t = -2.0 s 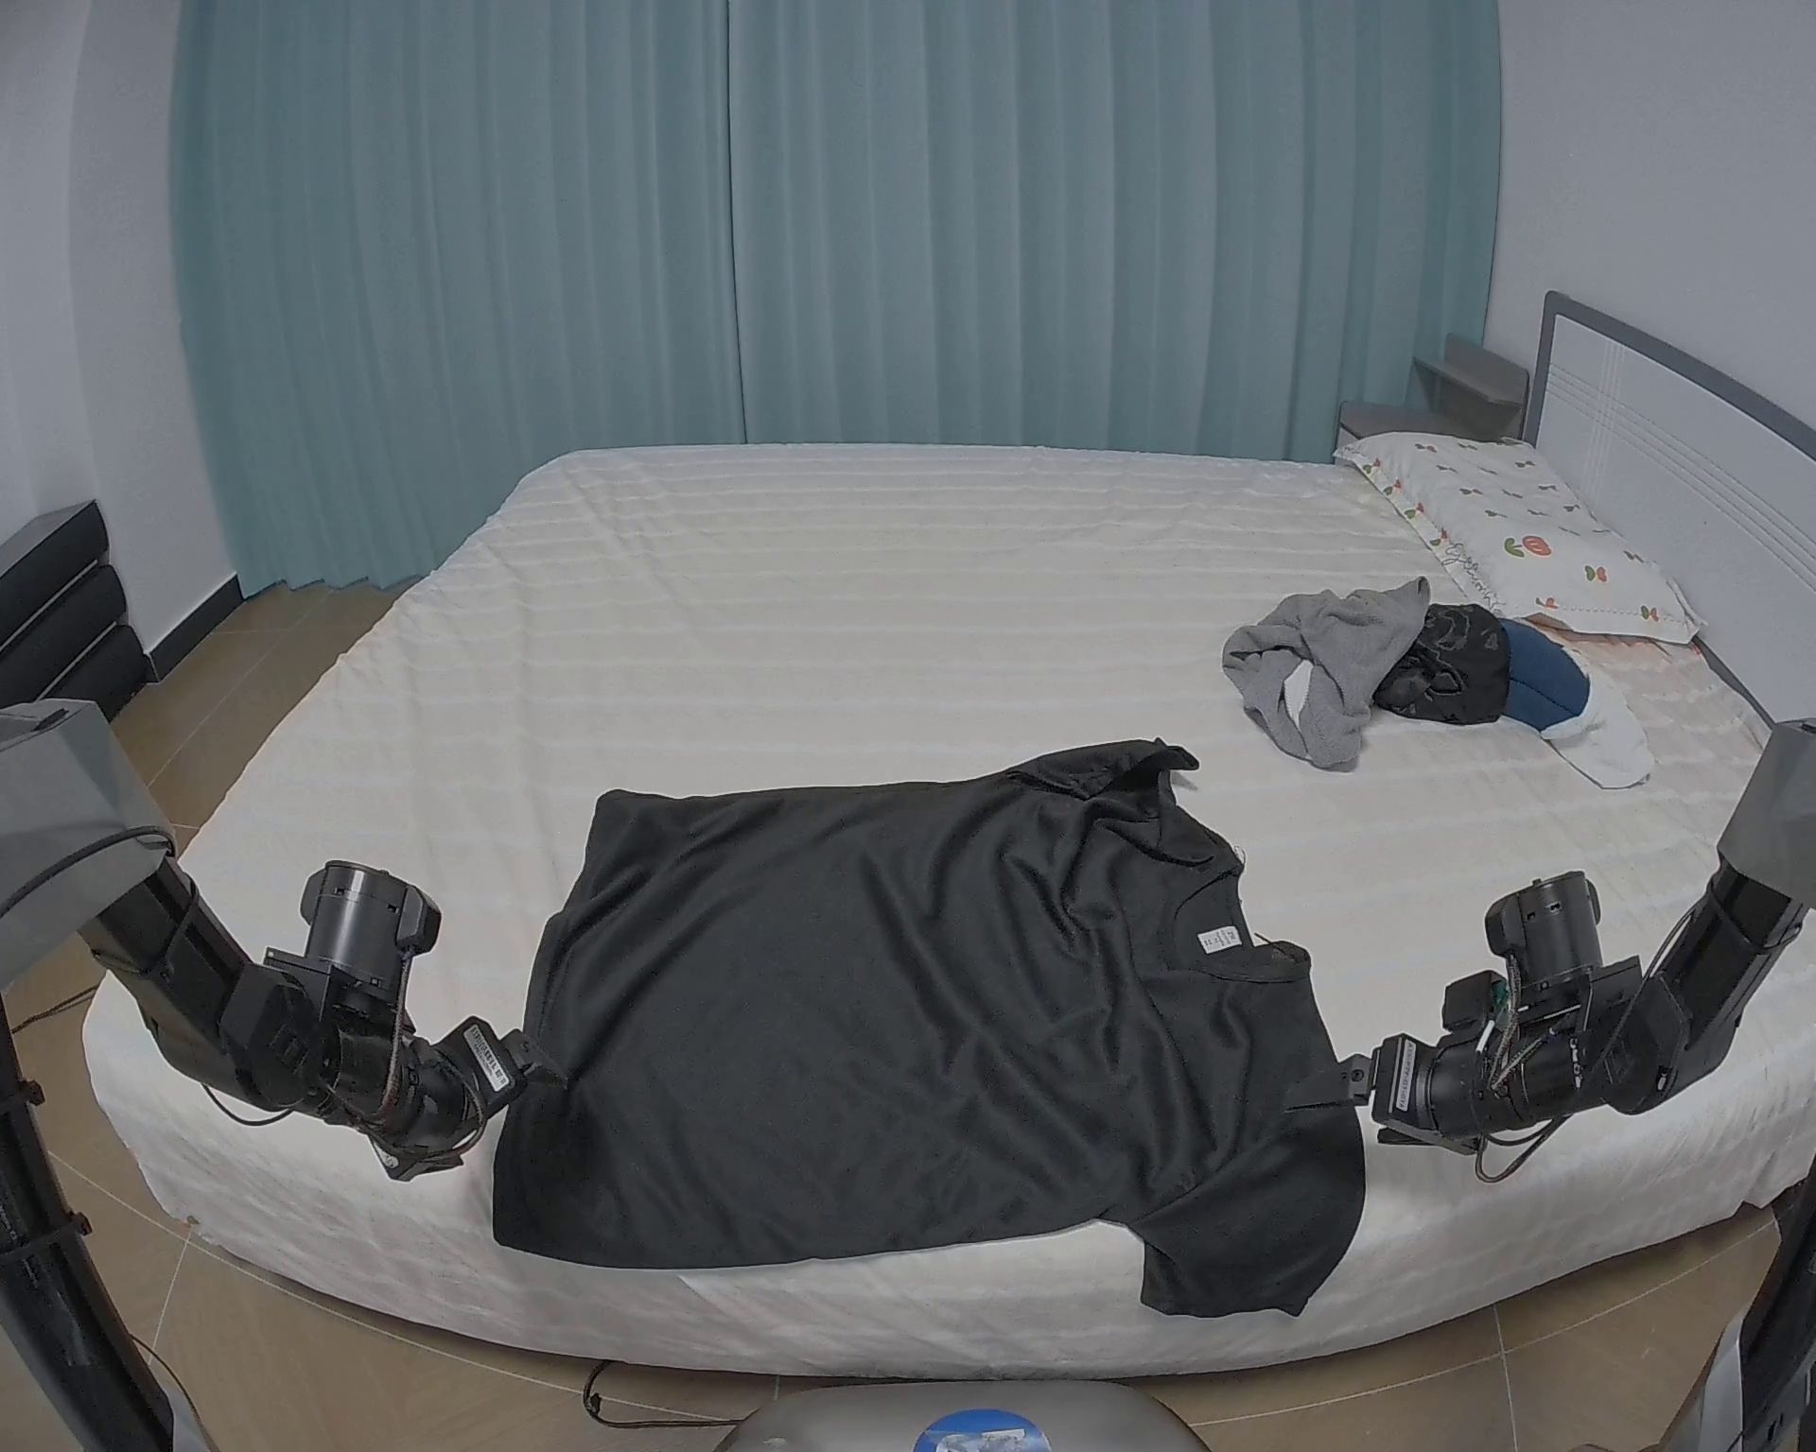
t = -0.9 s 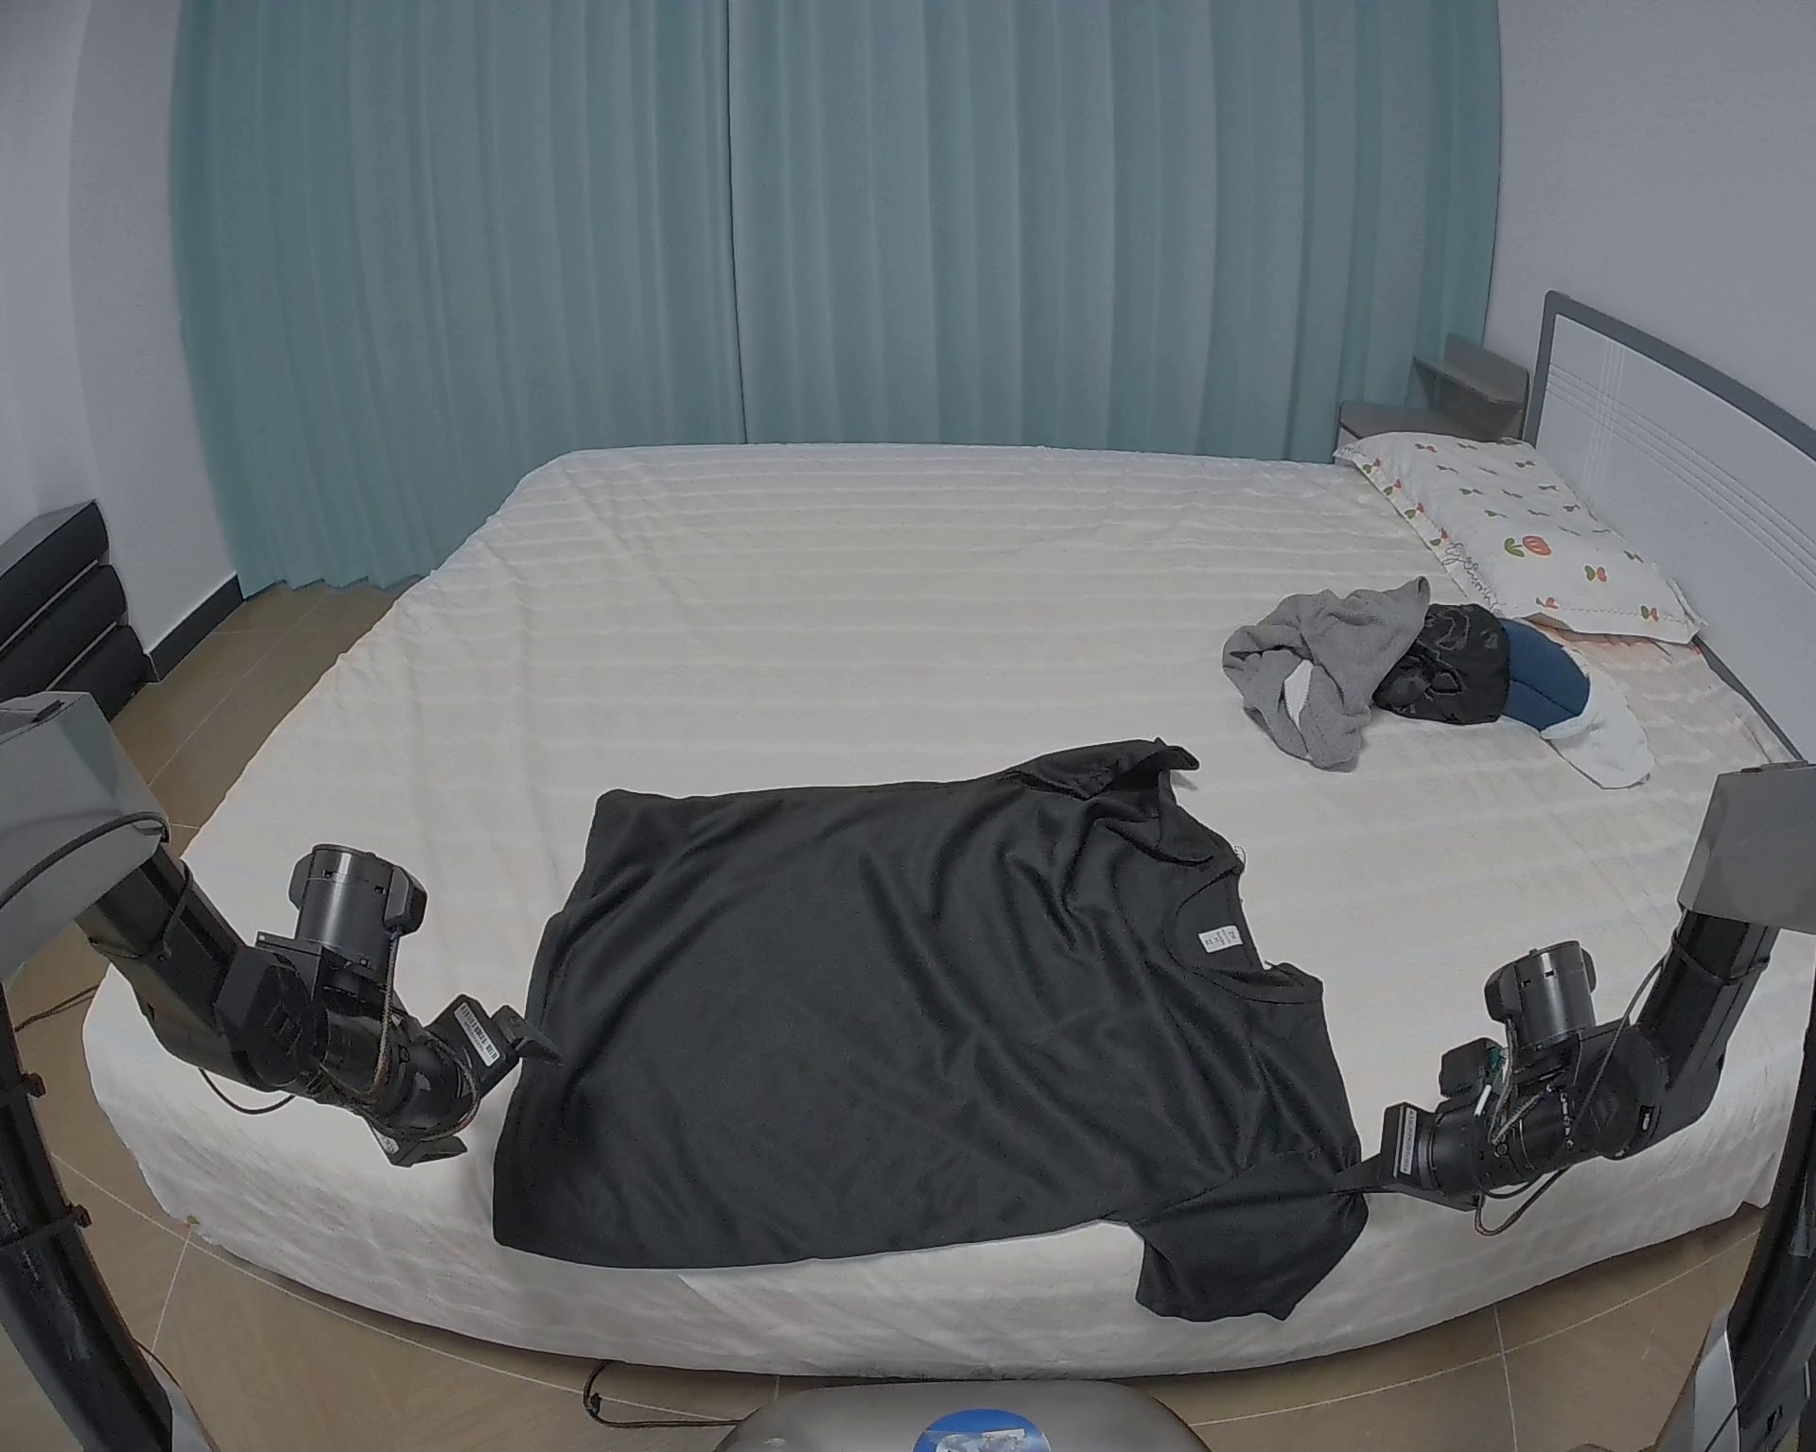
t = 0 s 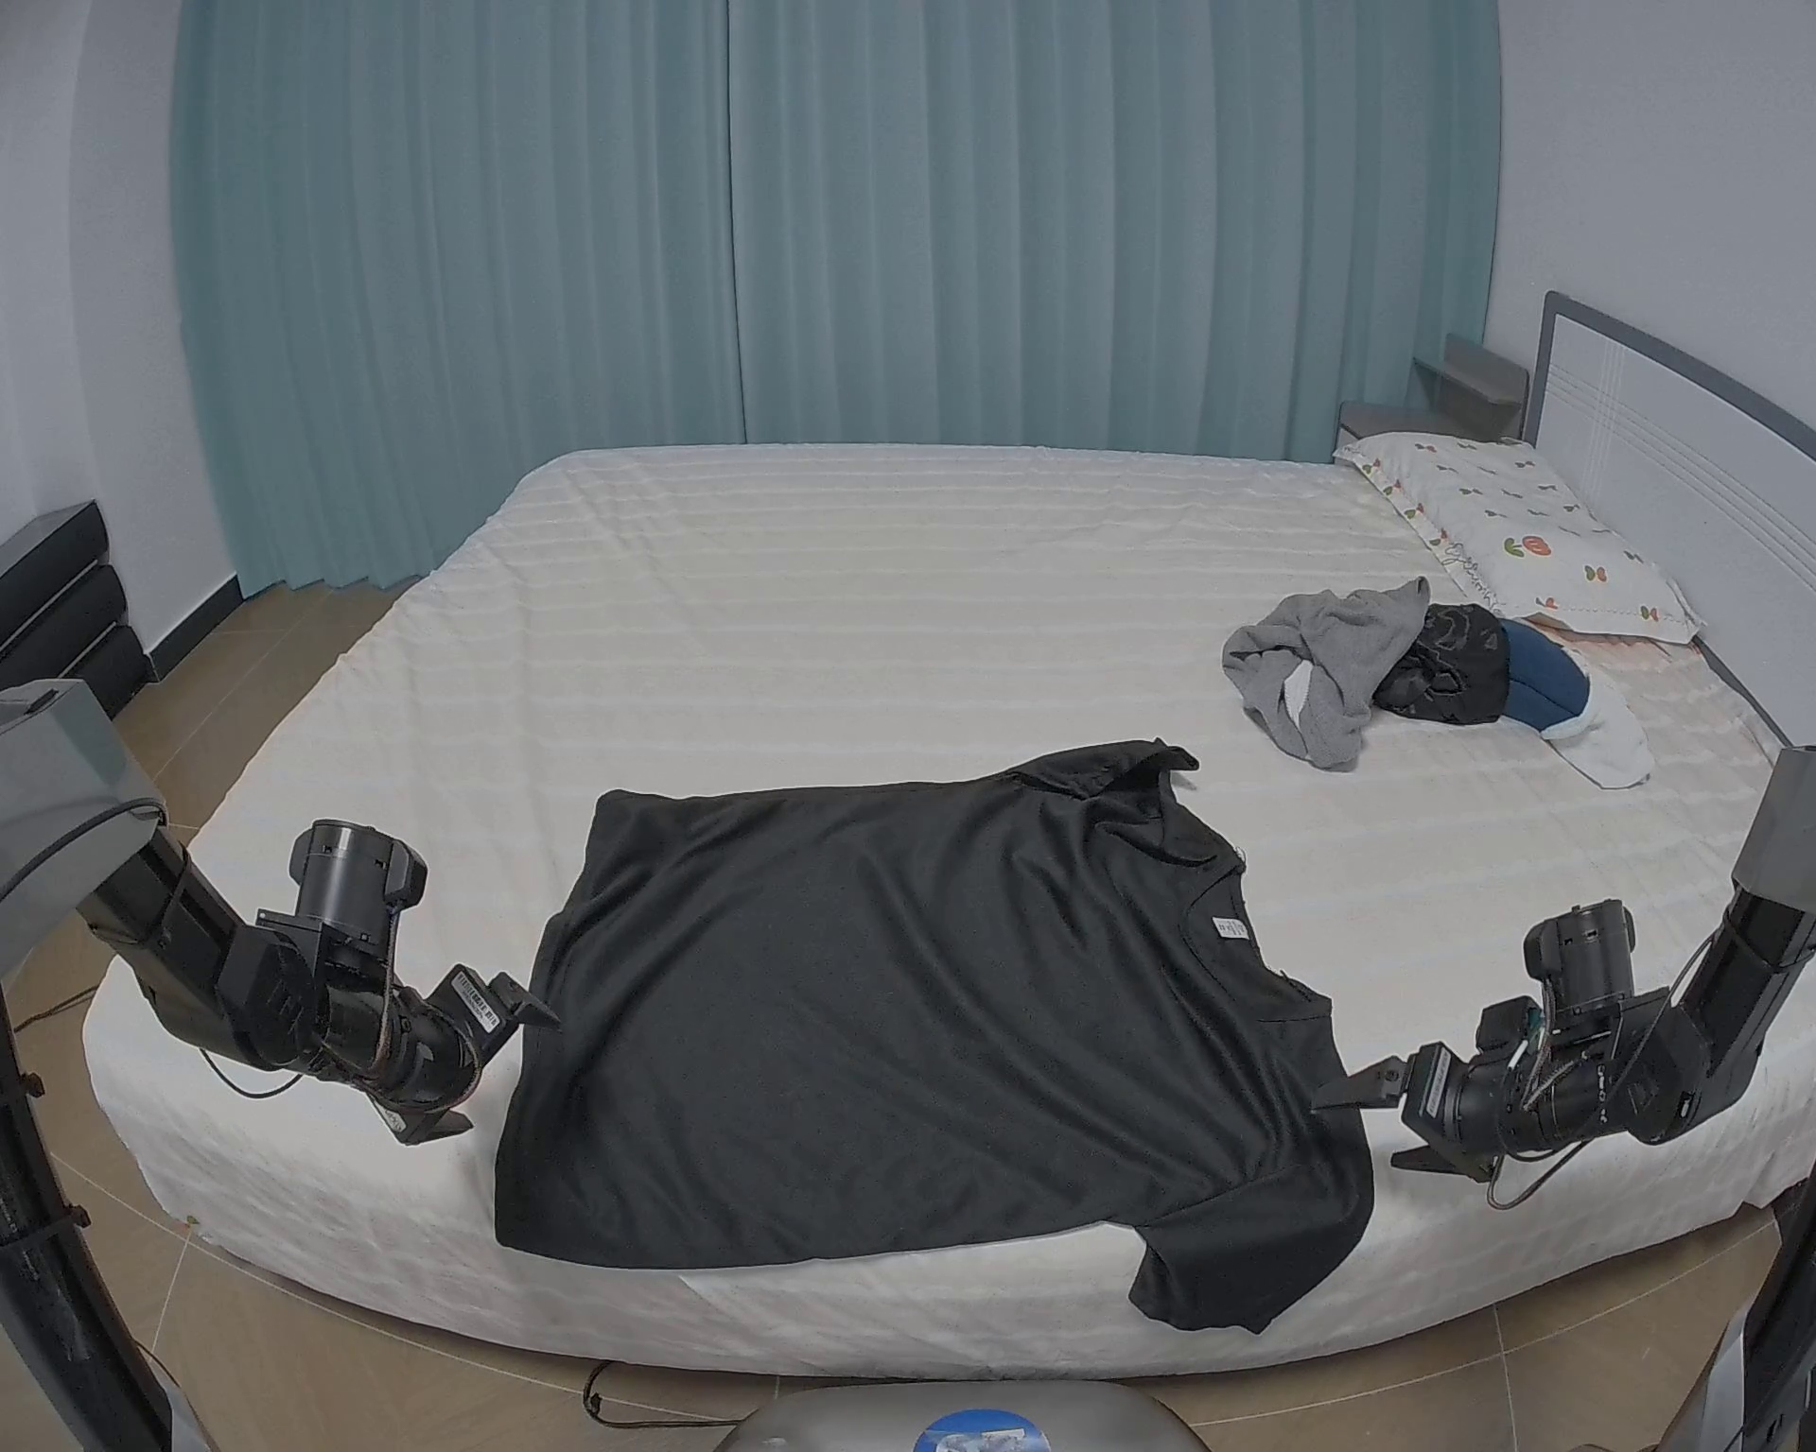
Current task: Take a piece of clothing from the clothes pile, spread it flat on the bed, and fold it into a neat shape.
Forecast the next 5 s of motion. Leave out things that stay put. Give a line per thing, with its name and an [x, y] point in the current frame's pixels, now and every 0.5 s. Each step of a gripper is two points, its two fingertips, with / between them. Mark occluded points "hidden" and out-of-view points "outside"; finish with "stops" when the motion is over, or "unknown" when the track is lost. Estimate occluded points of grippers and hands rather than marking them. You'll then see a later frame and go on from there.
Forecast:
black T-shirt: [939, 1021] [939, 1080] [955, 1093] [972, 1105] [985, 1115] [985, 1115] [985, 1115] [982, 1112] stops
robot's left gripper: [468, 1120]/[551, 1026] [469, 1113]/[551, 1018] [469, 1108]/[547, 1007] [481, 1075]/[556, 972] [539, 922]/[607, 817] [589, 879]/[651, 785] [600, 901]/[662, 814] [609, 848]/[612, 843] [585, 789]/[589, 785] [581, 767]/[585, 762] [584, 766]/[588, 762]
robot's right gripper: [1320, 1092]/[1396, 1148] [1293, 1036]/[1365, 1102] [1291, 1038]/[1363, 1104] [1291, 1030]/[1361, 1099] [1284, 1025]/[1353, 1097] [1284, 1015]/[1352, 1091] [1285, 1011]/[1352, 1088] [1276, 971]/[1342, 1049] [1239, 839]/[1311, 916] [1197, 803]/[1280, 859] [1229, 846]/[1238, 852]

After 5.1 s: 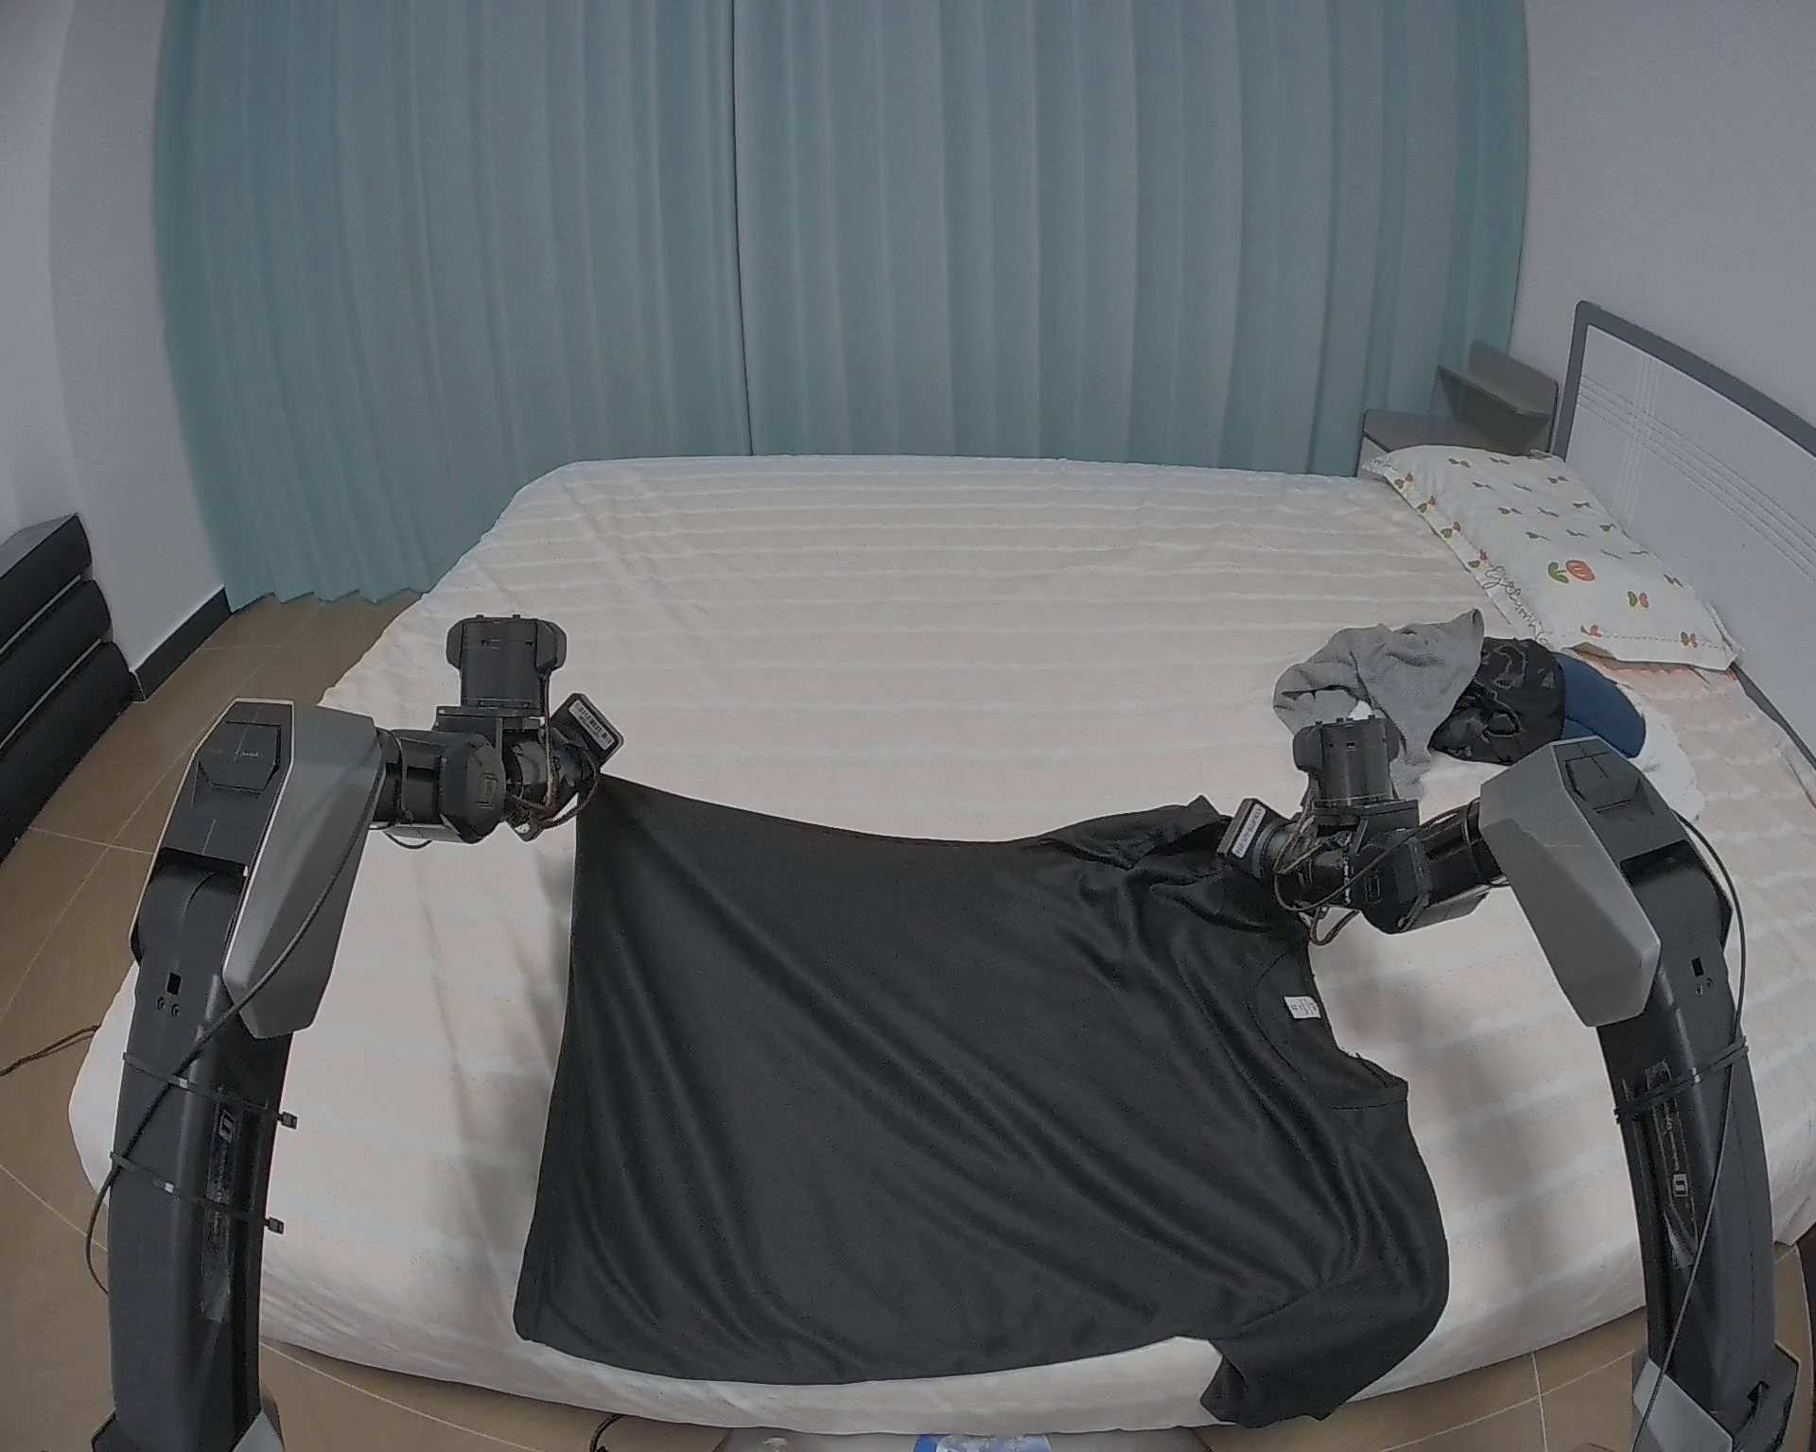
black T-shirt: [976, 1100] [982, 1063] [987, 1041] [988, 1057] [990, 1075] [990, 1075] [990, 1075] [988, 1020] [987, 984] stops
robot's left gripper: [582, 766]/[586, 761] [579, 747]/[583, 743] [588, 738]/[592, 734] [602, 769]/[606, 765] [582, 837]/[653, 768] [529, 832]/[601, 755] [495, 950]/[572, 861] [528, 1078]/[601, 976] [529, 1135]/[606, 1039] [529, 1158]/[609, 1067] [530, 1164]/[611, 1074]
robot's right gripper: [1243, 841]/[1247, 844] [1301, 751]/[1304, 755] [1322, 696]/[1325, 700] [1311, 747]/[1315, 750] [1273, 755]/[1331, 815] [1325, 774]/[1388, 846] [1369, 883]/[1435, 962] [1366, 1002]/[1427, 1082] [1355, 1051]/[1418, 1127] [1348, 1082]/[1420, 1144] [1334, 1084]/[1403, 1142]

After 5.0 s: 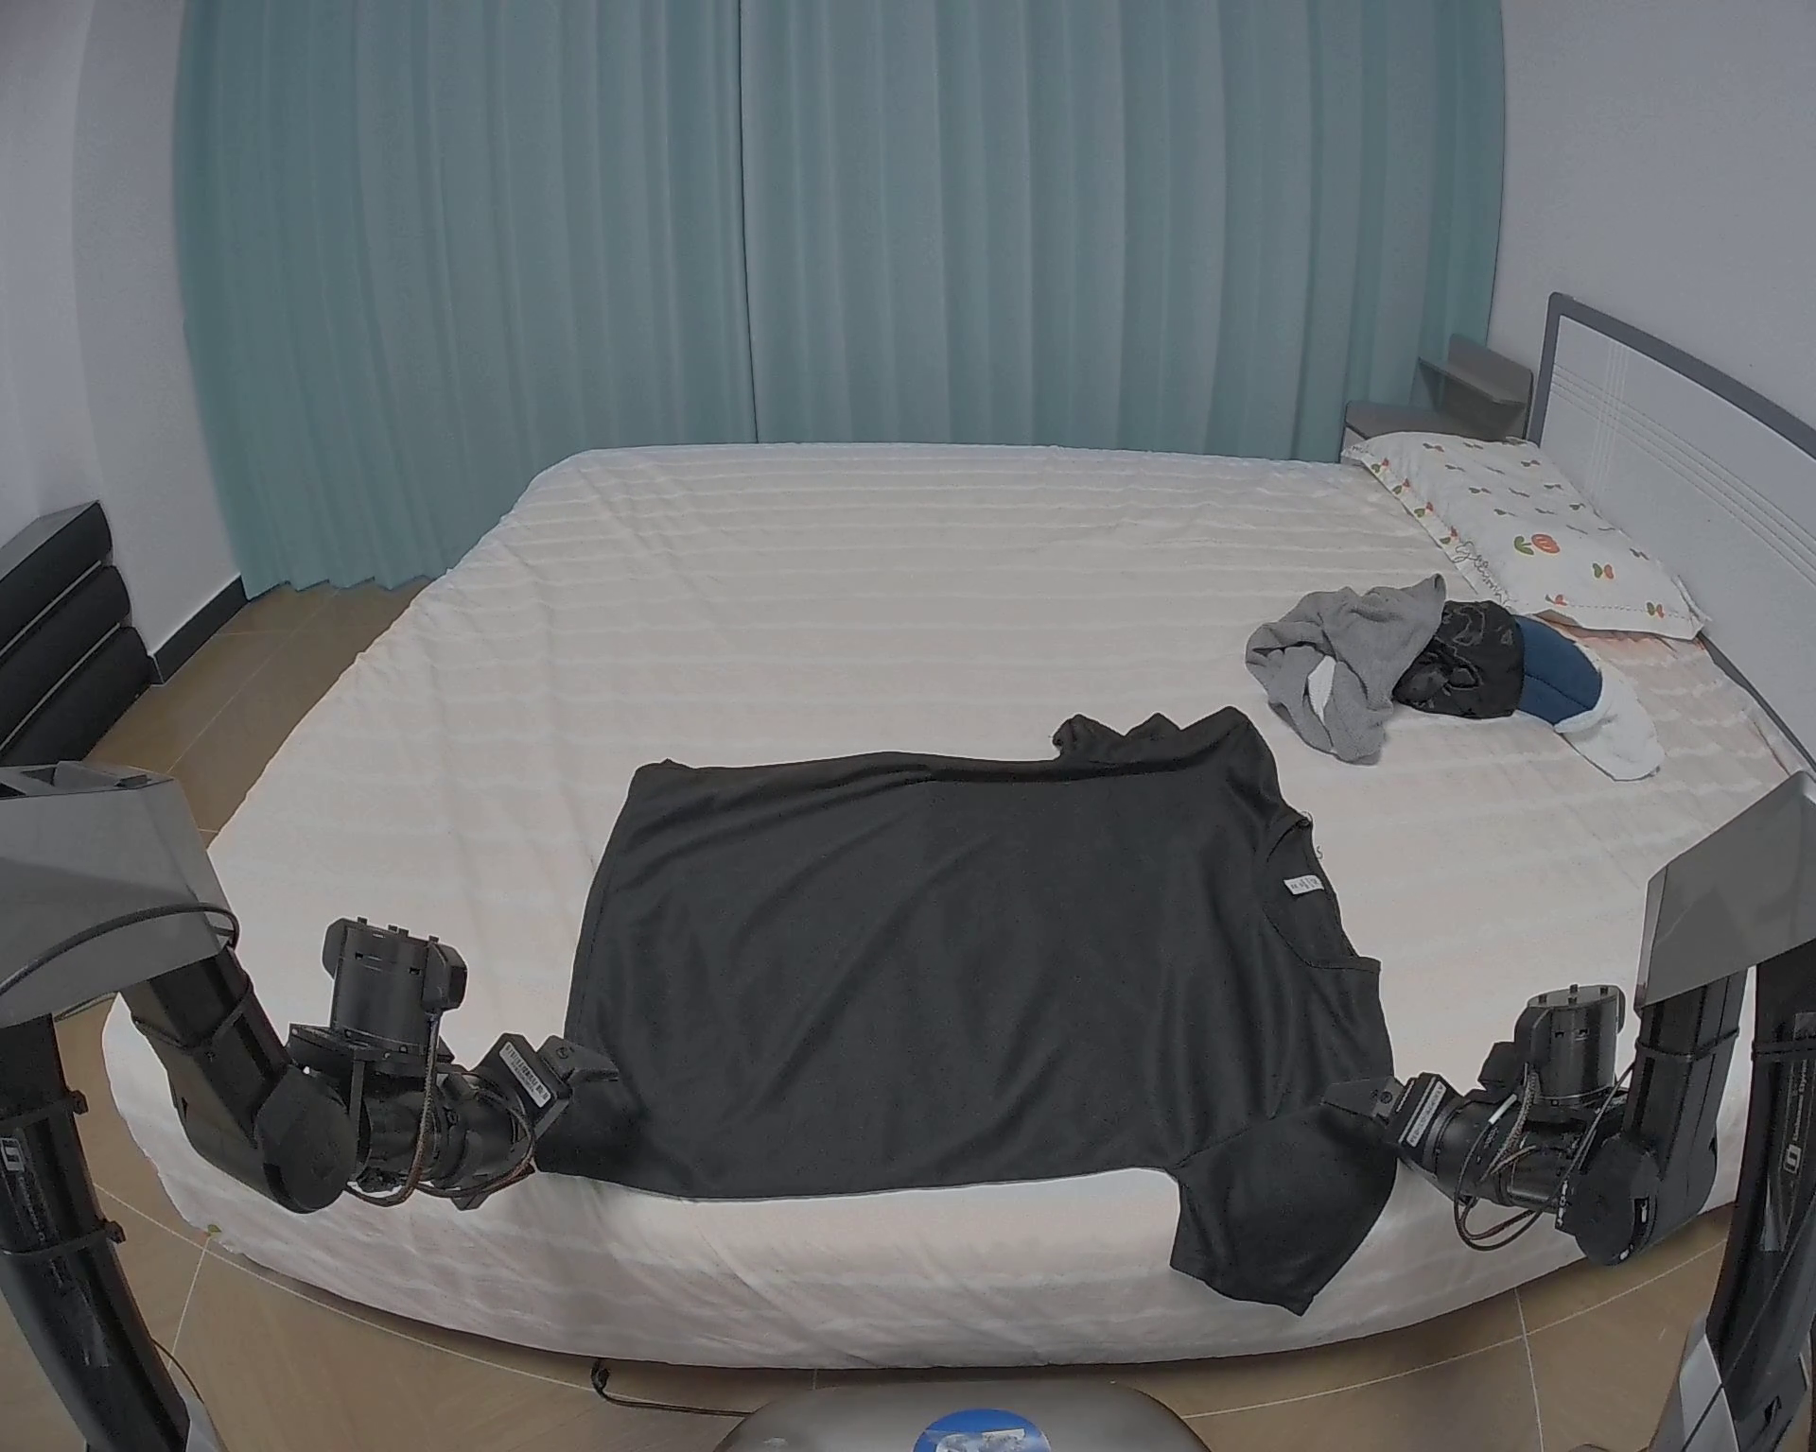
robot's left gripper: [530, 1164]/[611, 1074] [527, 1164]/[609, 1076] [514, 1163]/[597, 1077] [513, 1162]/[595, 1075] [509, 1158]/[589, 1069] [510, 1159]/[590, 1072] [506, 1163]/[590, 1081] [518, 1168]/[607, 1090] [554, 1145]/[614, 1097] [552, 1140]/[557, 1136] [531, 1152]/[536, 1148]
robot's right gripper: [1334, 1084]/[1403, 1142] [1377, 1121]/[1380, 1124] [1404, 1120]/[1407, 1123] [1354, 1116]/[1415, 1163] [1336, 1164]/[1401, 1193] [1344, 1157]/[1397, 1180] [1385, 1184]/[1389, 1185] [1399, 1179]/[1402, 1180] [1398, 1179]/[1401, 1181] [1403, 1175]/[1407, 1177] [1404, 1205]/[1408, 1206]

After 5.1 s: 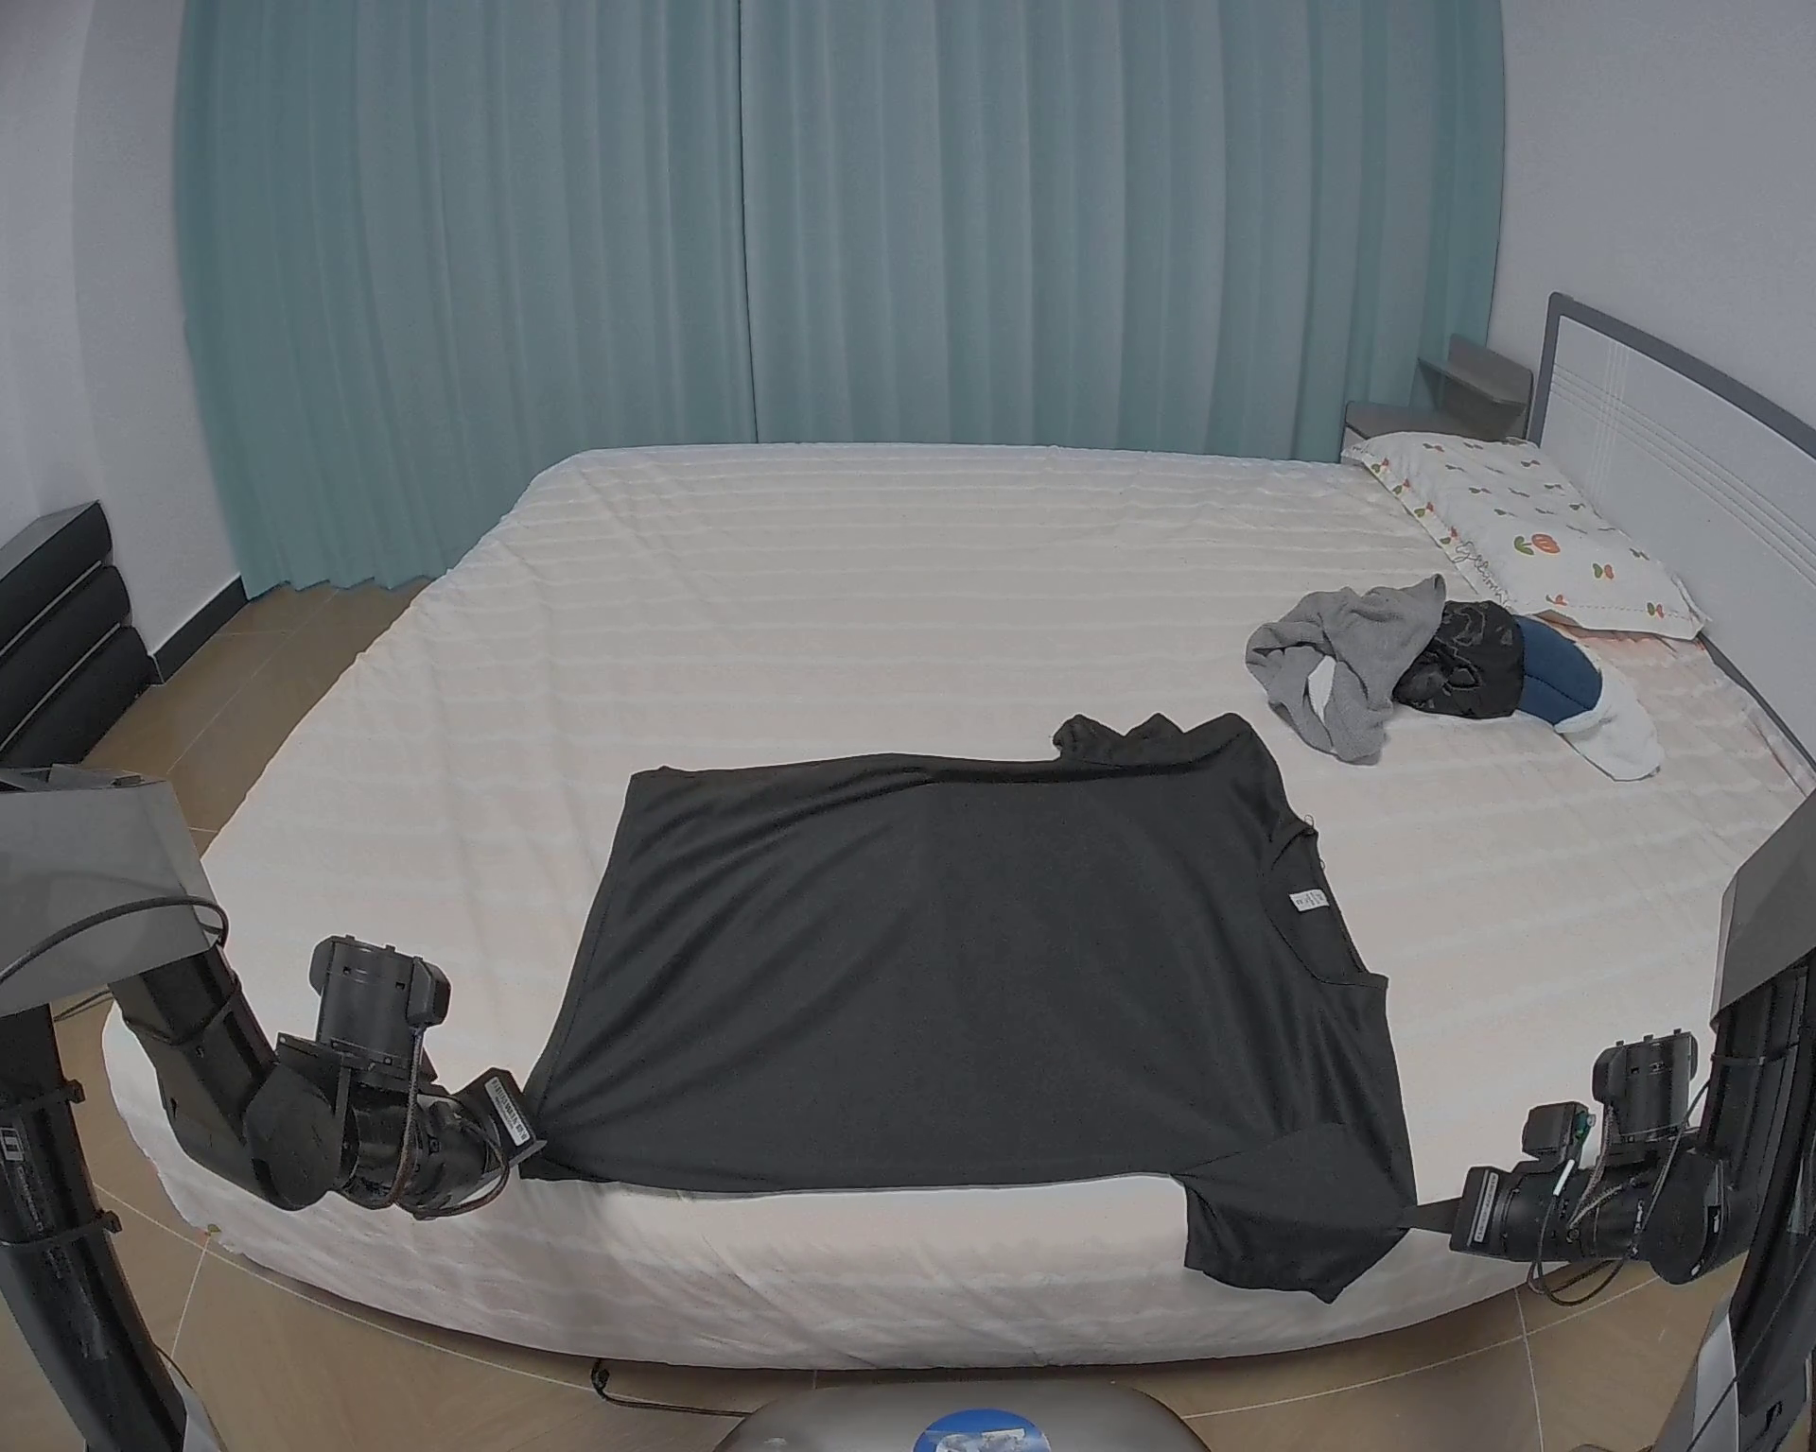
black T-shirt: [996, 981] [998, 1011] [1001, 1040] [1001, 1071] [999, 1081] [1001, 1034] [995, 1020] stops
robot's left gripper: [526, 1151]/[531, 1148] [503, 1159]/[509, 1155] [487, 1227]/[493, 1225] [467, 1268]/[474, 1268] [454, 1269]/[461, 1269] [455, 1136]/[461, 1133] [453, 1101]/[460, 1098] [482, 1080]/[488, 1077] [507, 1061]/[513, 1058] [481, 1065]/[488, 1062] [475, 1056]/[482, 1053]
robot's right gripper: [1408, 1208]/[1412, 1209] [1437, 1227]/[1441, 1227] [1458, 1263]/[1463, 1262] [1476, 1290]/[1481, 1289] [1485, 1284]/[1490, 1282] [1497, 1146]/[1502, 1146] [1483, 1092]/[1487, 1092] [1446, 1051]/[1450, 1051] [1421, 1023]/[1426, 1022] [1441, 1035]/[1446, 1035] [1451, 1026]/[1456, 1026]

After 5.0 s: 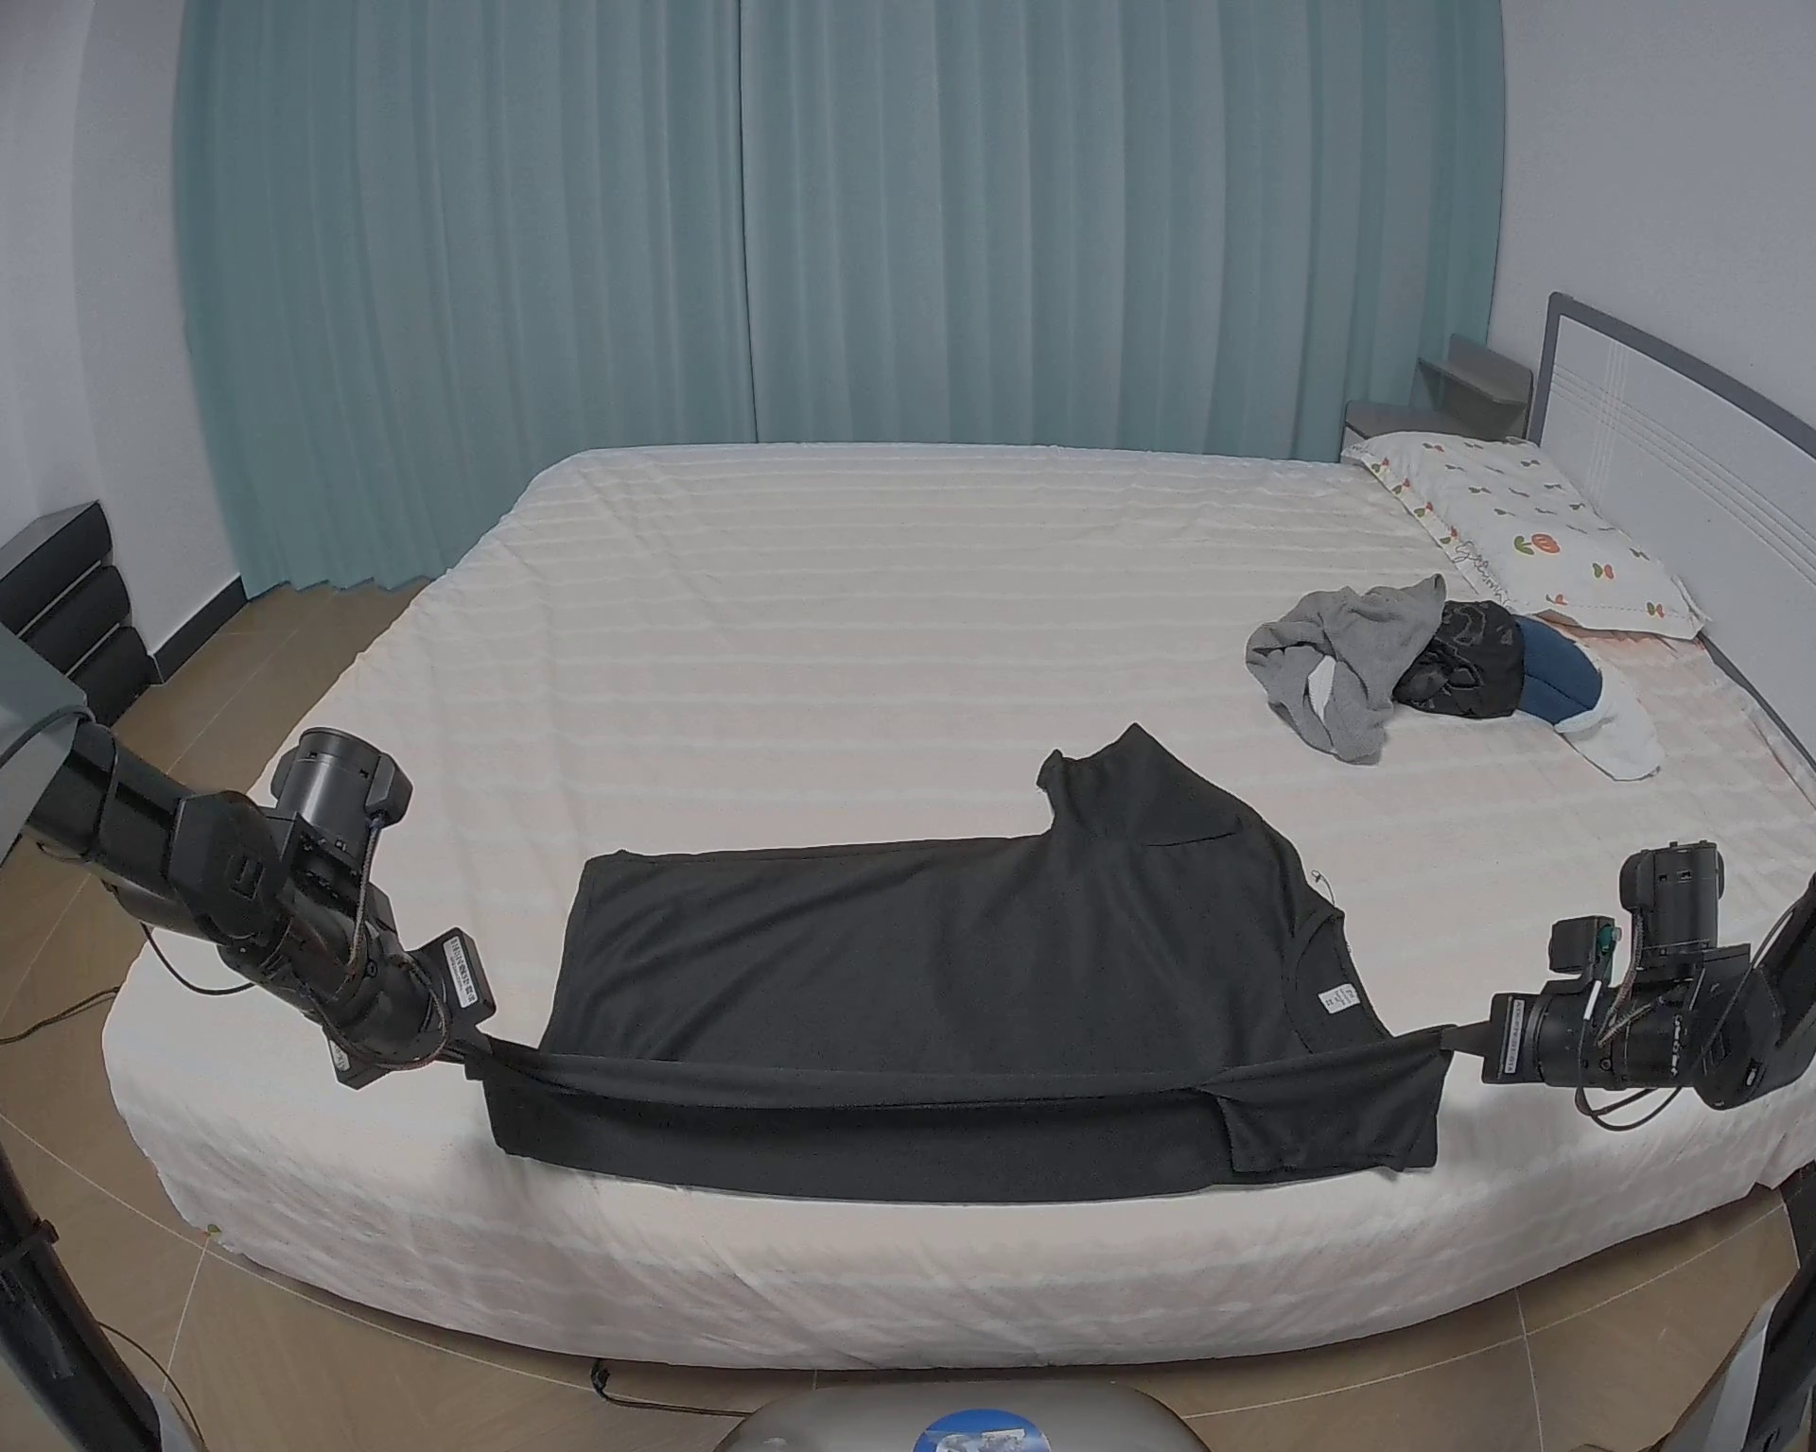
black T-shirt: [987, 1012] [987, 1010] [987, 1010] [987, 1011] [988, 1021] [988, 1048] [975, 1070] [962, 1092] stops
robot's left gripper: [475, 1056]/[482, 1053] [515, 1036]/[521, 1032] [521, 1049]/[561, 1024] [462, 1041]/[563, 966] [475, 1074]/[561, 970] [478, 1090]/[563, 984] [479, 1085]/[562, 980] [468, 1088]/[552, 984] [466, 1104]/[555, 1031] [465, 1116]/[550, 1036] [503, 1146]/[594, 1065]
robot's right gripper: [1451, 1026]/[1456, 1026] [1409, 1010]/[1413, 1010] [1372, 1011]/[1390, 1013] [1361, 959]/[1440, 1000] [1370, 956]/[1432, 1034] [1356, 977]/[1417, 1055] [1354, 987]/[1415, 1065] [1354, 997]/[1416, 1073] [1348, 1010]/[1411, 1085] stops

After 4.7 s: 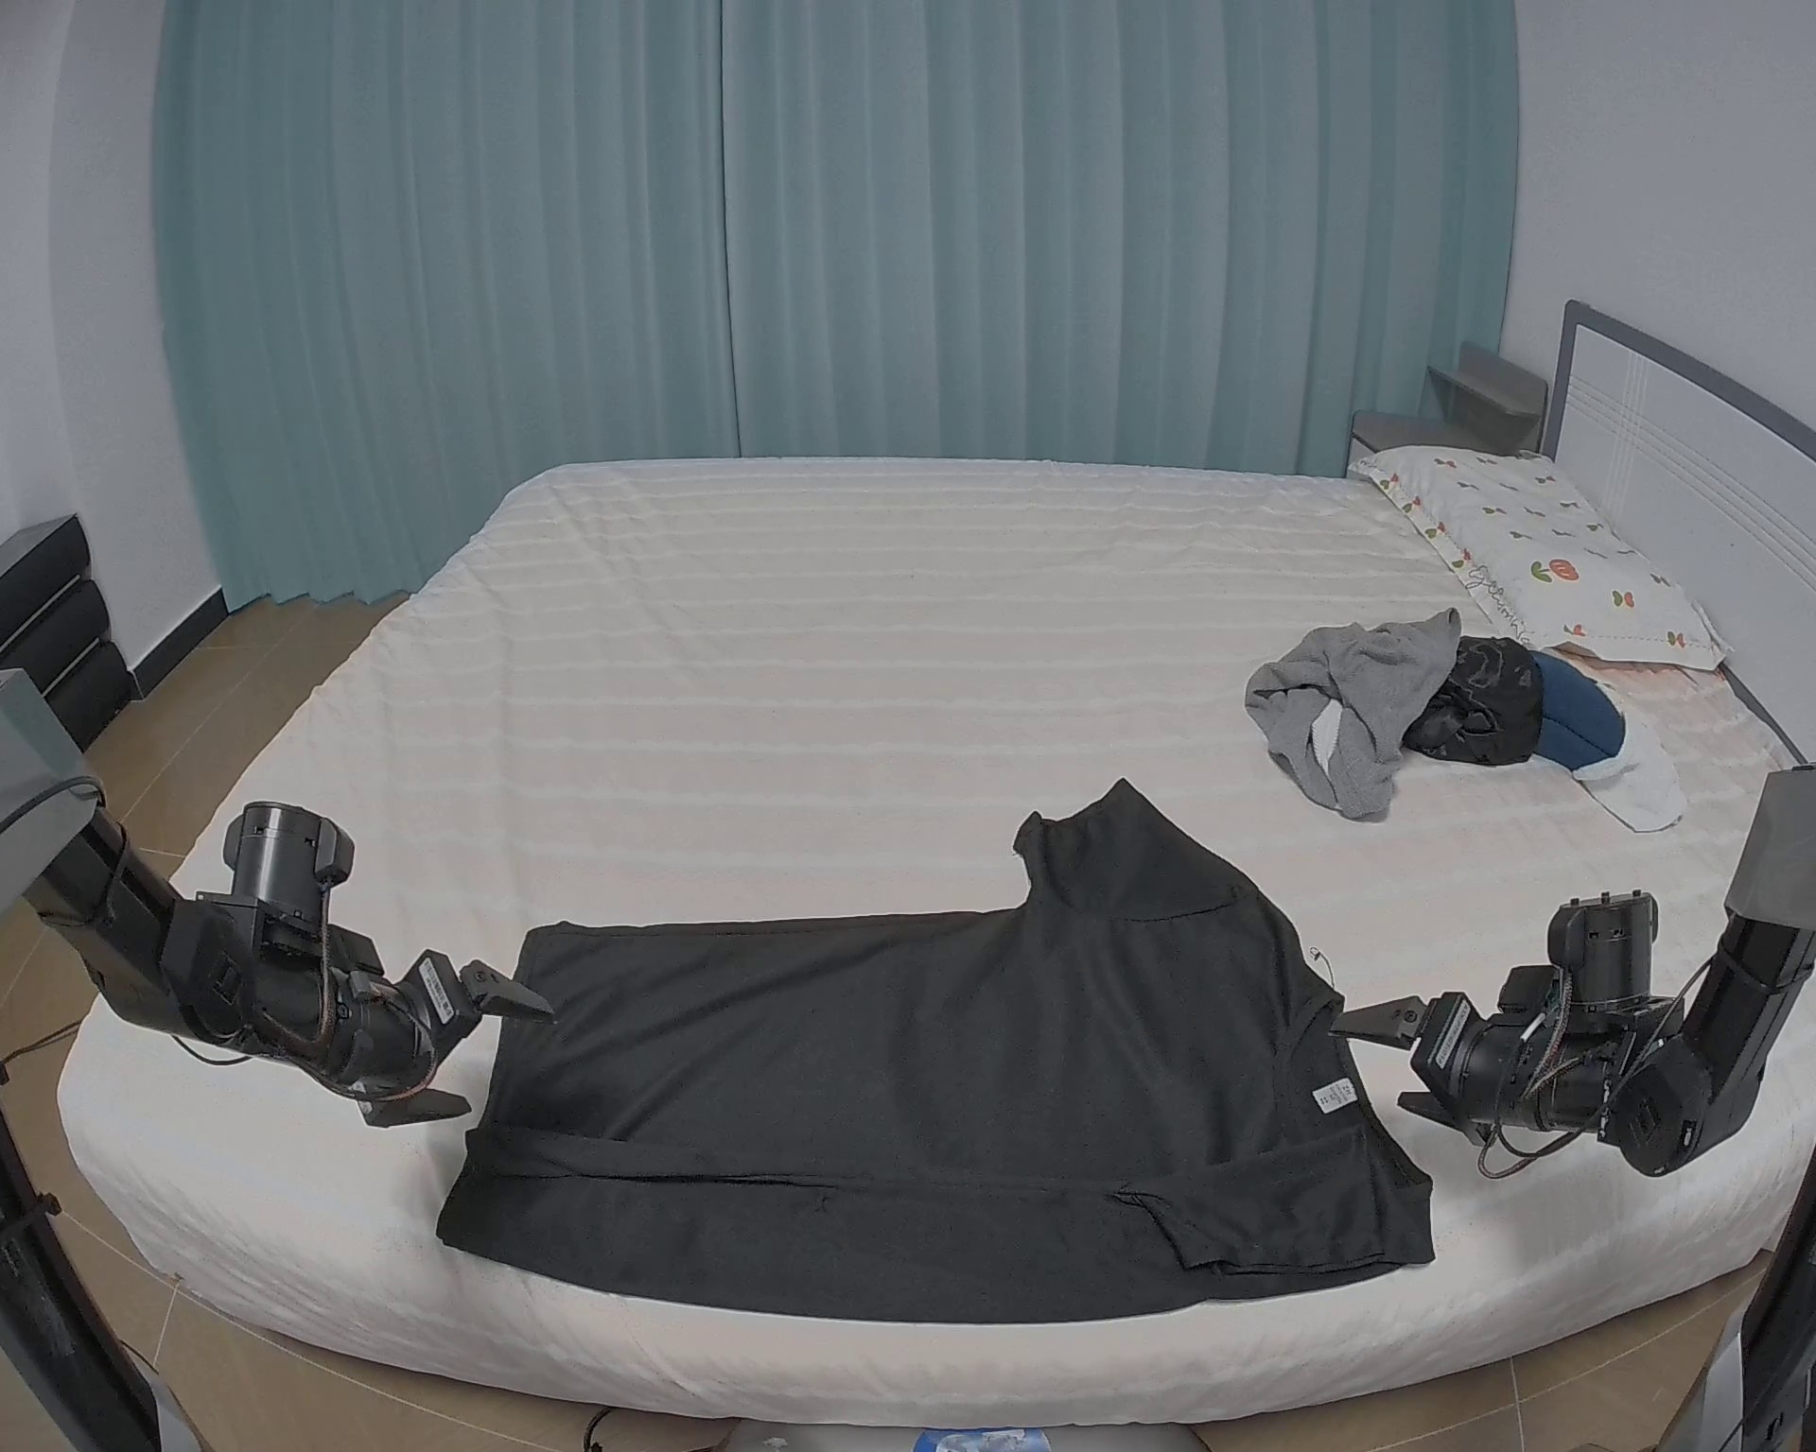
robot's left gripper: [471, 1105]/[552, 1018] [503, 1163]/[598, 1087] [514, 1166]/[615, 1096] [484, 1053]/[548, 947] [452, 1110]/[537, 1029] [476, 1133]/[566, 1056] [514, 1115]/[520, 1110] [494, 1101]/[499, 1096] stops
robot's right gripper: [1341, 1014]/[1404, 1086] [1338, 1018]/[1401, 1089] [1337, 1019]/[1401, 1090] [1337, 1019]/[1401, 1090] [1337, 1019]/[1401, 1090] [1337, 1020]/[1401, 1092] [1341, 1031]/[1411, 1095] [1324, 1038]/[1400, 1082] [1292, 1075]/[1371, 1102] [1325, 1122]/[1335, 1125] [1351, 1076]/[1355, 1078]

